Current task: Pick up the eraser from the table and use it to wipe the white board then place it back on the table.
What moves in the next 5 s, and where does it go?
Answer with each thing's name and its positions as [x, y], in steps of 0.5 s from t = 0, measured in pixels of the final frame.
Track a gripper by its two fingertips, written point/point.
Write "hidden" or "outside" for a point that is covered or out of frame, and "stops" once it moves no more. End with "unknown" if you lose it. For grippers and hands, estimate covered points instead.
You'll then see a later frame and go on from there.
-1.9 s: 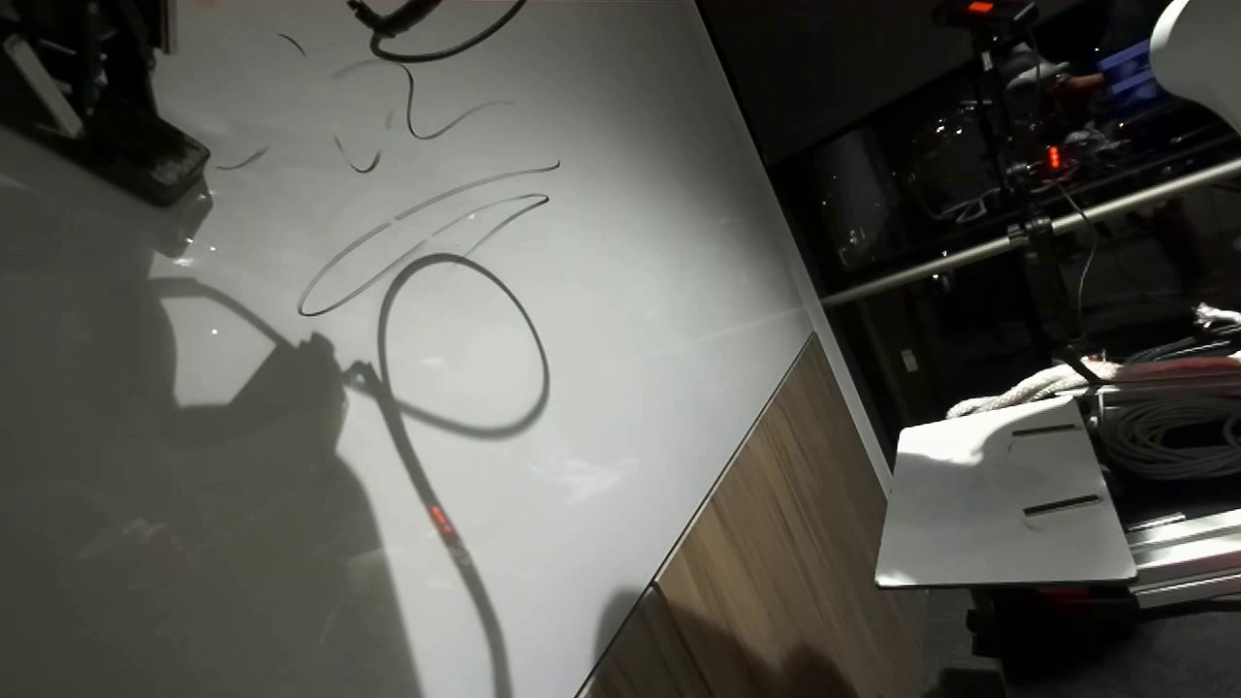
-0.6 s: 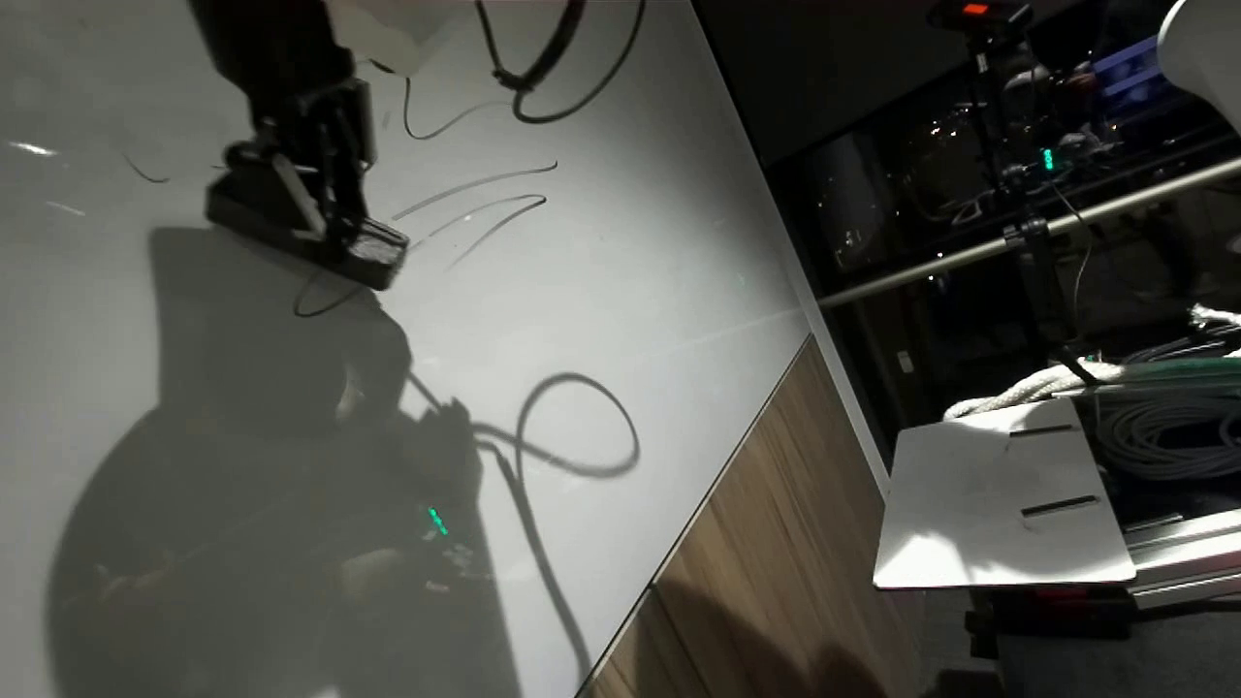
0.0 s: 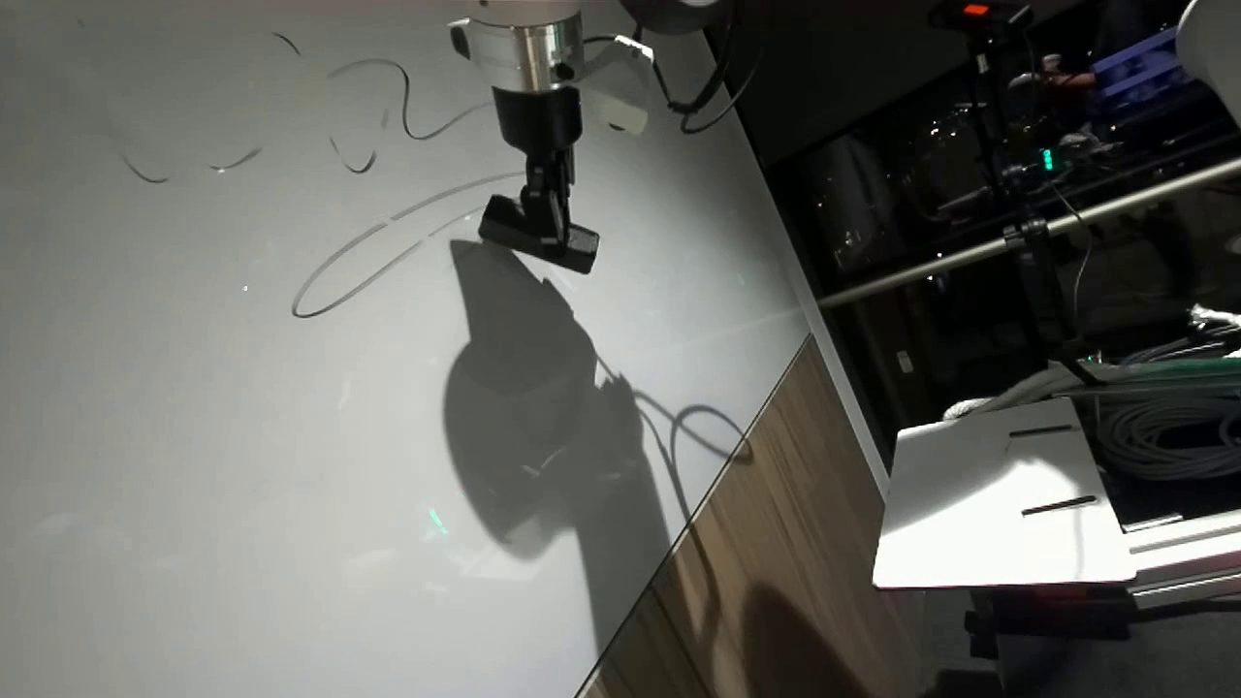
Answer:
black whiteboard eraser: [539, 235] [540, 146] [535, 118] [505, 122] [423, 140] [285, 137] [130, 164] [97, 178] [168, 124] [289, 59] [445, 35]
gripper: [559, 230]/[553, 257] [568, 125]/[560, 146] [553, 124]/[541, 142] [535, 127]/[523, 144] [457, 152]/[441, 173] [339, 147]/[318, 175] [186, 161]/[147, 193] [155, 172]/[125, 210] [200, 124]/[182, 160] [334, 55]/[323, 86] [477, 36]/[465, 60]

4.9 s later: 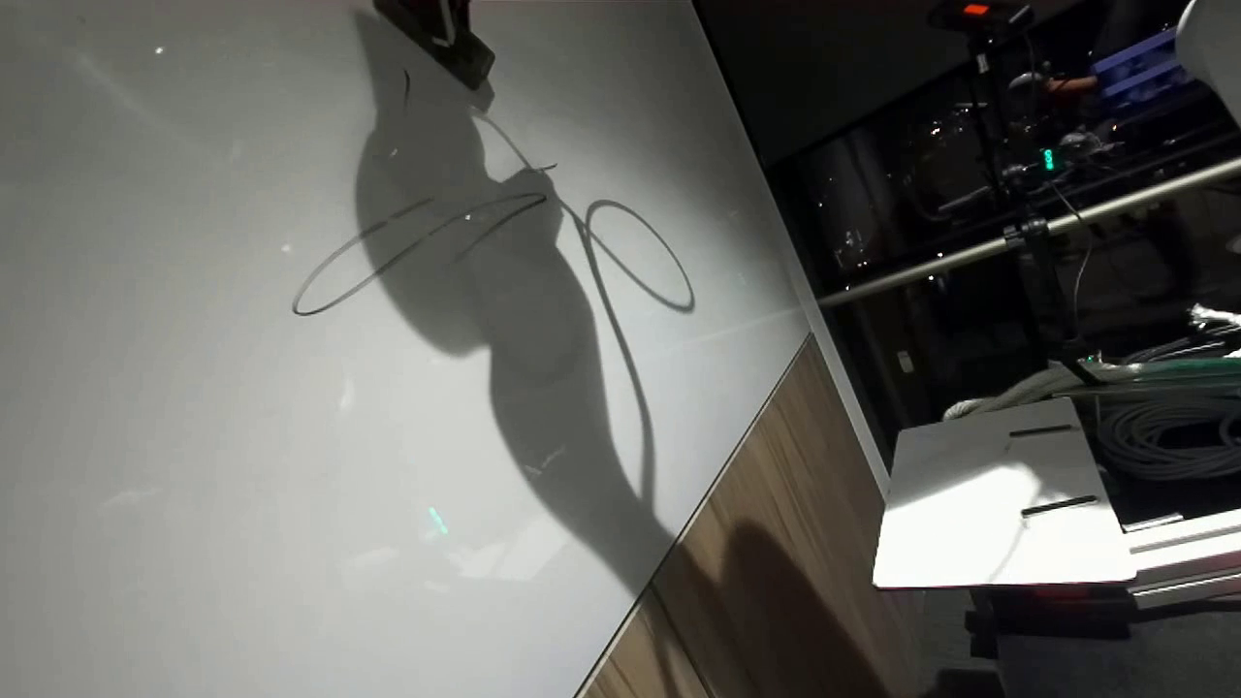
black whiteboard eraser: [432, 31] [511, 56] [498, 64] [461, 81] [432, 103] [418, 143] [484, 159] [551, 175] [609, 173] [614, 198] [562, 245]
gripper: [461, 33]/[450, 59] [537, 61]/[525, 80] [521, 70]/[509, 91] [489, 85]/[478, 108] [457, 109]/[444, 134] [445, 149]/[431, 175] [479, 176]/[467, 202] [562, 206]/[555, 229] [631, 167]/[624, 187] [634, 189]/[627, 209] [588, 257]/[583, 278]

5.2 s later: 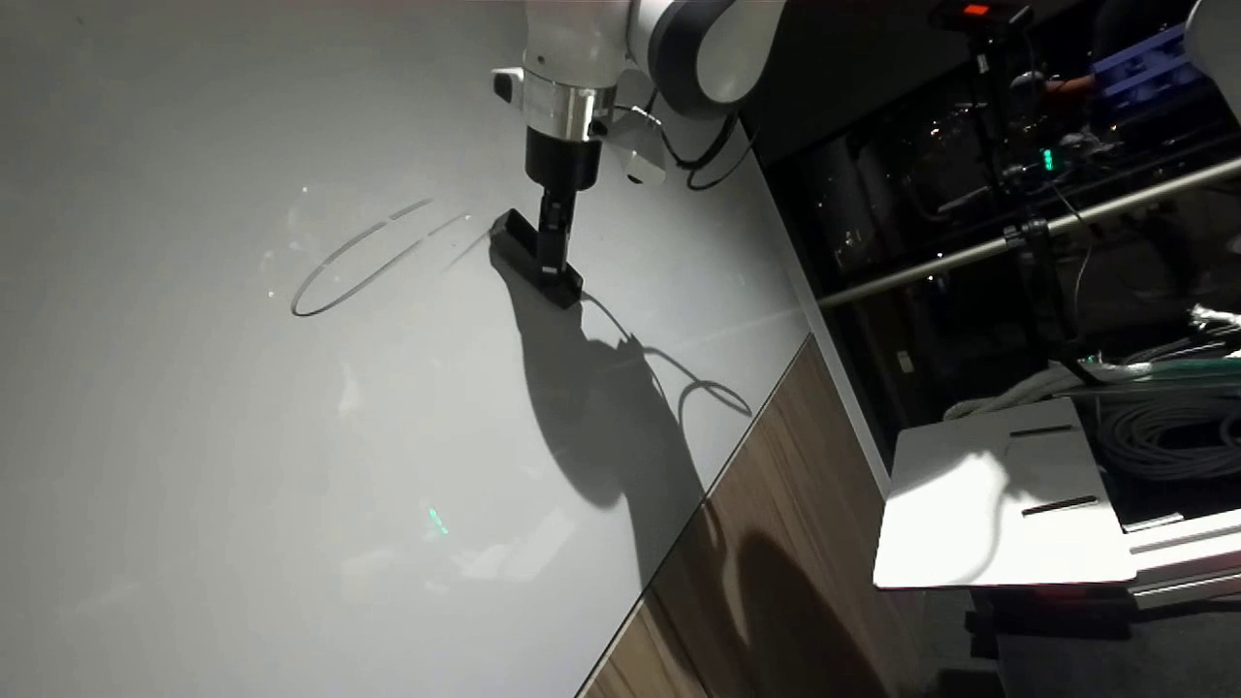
black whiteboard eraser: [535, 260] [464, 273] [358, 344] [337, 369] [378, 303] [454, 190] [533, 153] [545, 192] [541, 196] [531, 191] [489, 213]
gripper: [554, 260]/[550, 283] [487, 267]/[484, 294] [399, 335]/[395, 369] [363, 370]/[359, 410] [407, 299]/[402, 334] [484, 184]/[475, 212] [552, 151]/[544, 176] [567, 205]/[561, 233] [560, 192]/[552, 221] [554, 187]/[545, 215] [515, 198]/[505, 228]

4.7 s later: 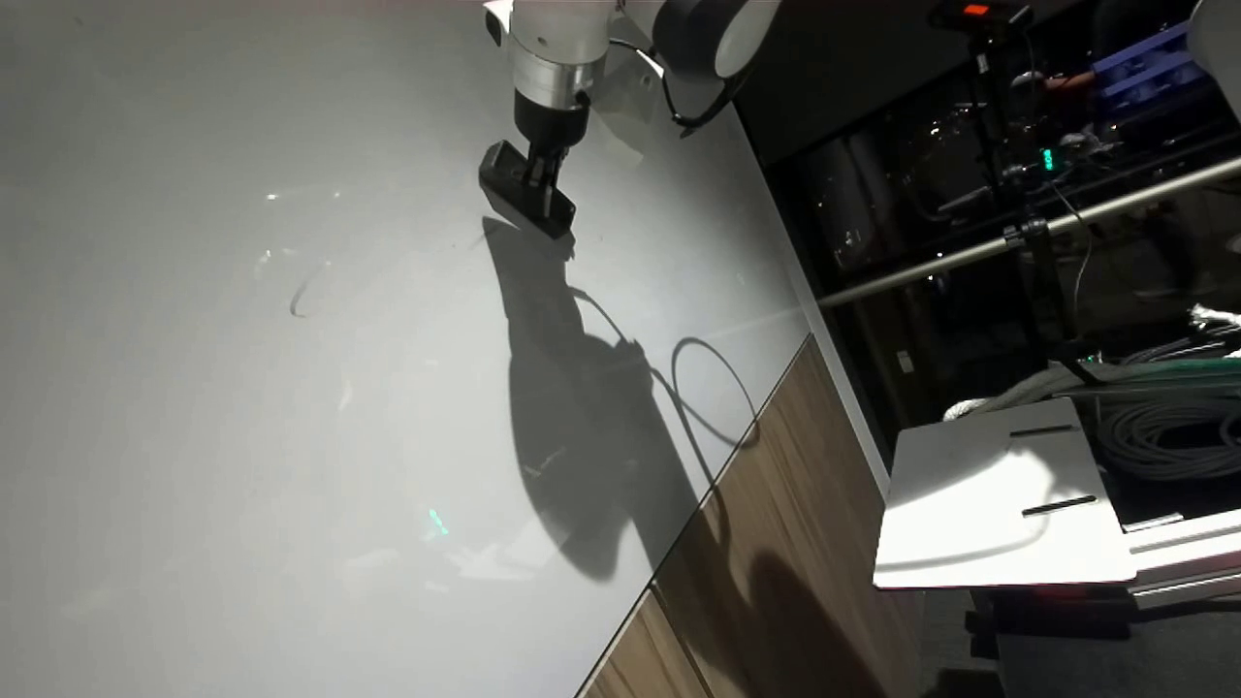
black whiteboard eraser: [527, 190] [469, 224] [411, 258] [383, 291] [413, 319] [444, 347] [565, 342] [693, 335] [782, 356] [838, 402] [900, 444]
gripper: [547, 188]/[537, 216] [491, 211]/[481, 243] [431, 262]/[419, 300] [378, 284]/[365, 327] [355, 315]/[341, 361] [460, 336]/[457, 378] [612, 313]/[615, 345] [726, 315]/[731, 340] [800, 341]/[800, 361] [855, 399]/[854, 421] [918, 435]/[917, 459]

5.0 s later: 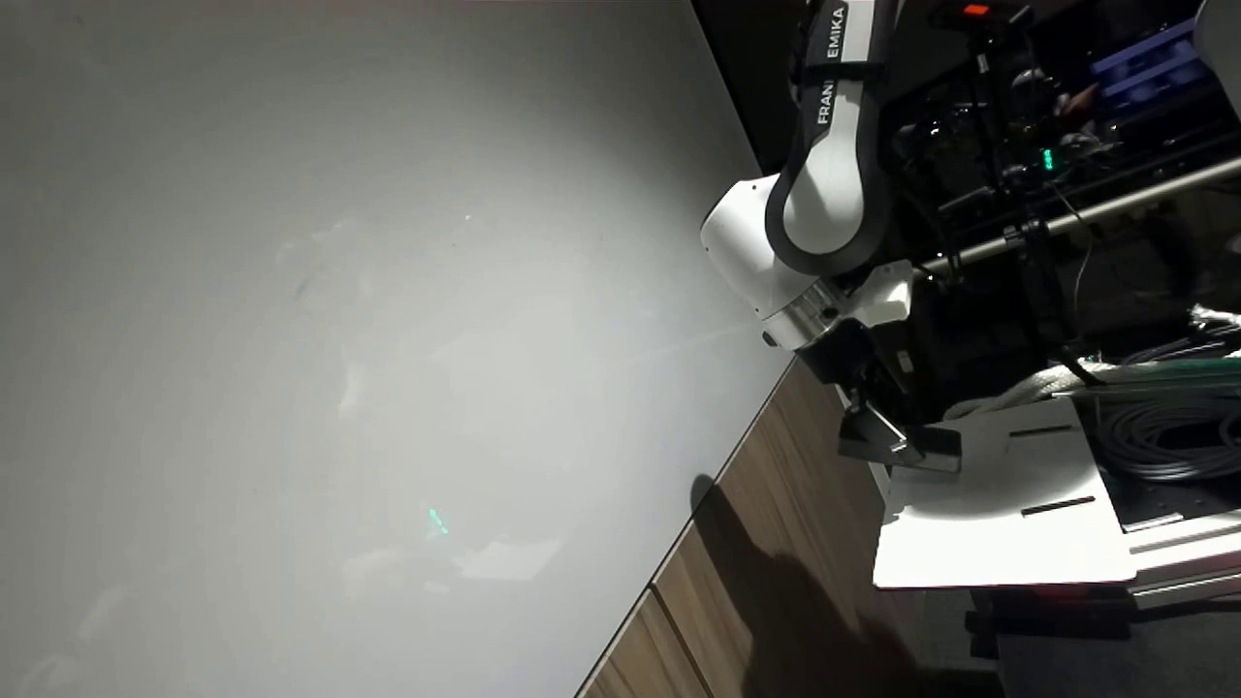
black whiteboard eraser: [900, 444] [901, 451] [902, 455] [902, 454] [902, 458] [904, 467] [905, 477] stops
gripper: [918, 435]/[917, 459] [928, 445]/[926, 470] [917, 448]/[915, 472] [916, 448]/[914, 472] [923, 444]/[920, 468] [926, 444]/[923, 474] [925, 445]/[922, 483] [929, 451]/[925, 488] [930, 456]/[929, 496] [889, 431]/[897, 467] [810, 381]/[816, 419]

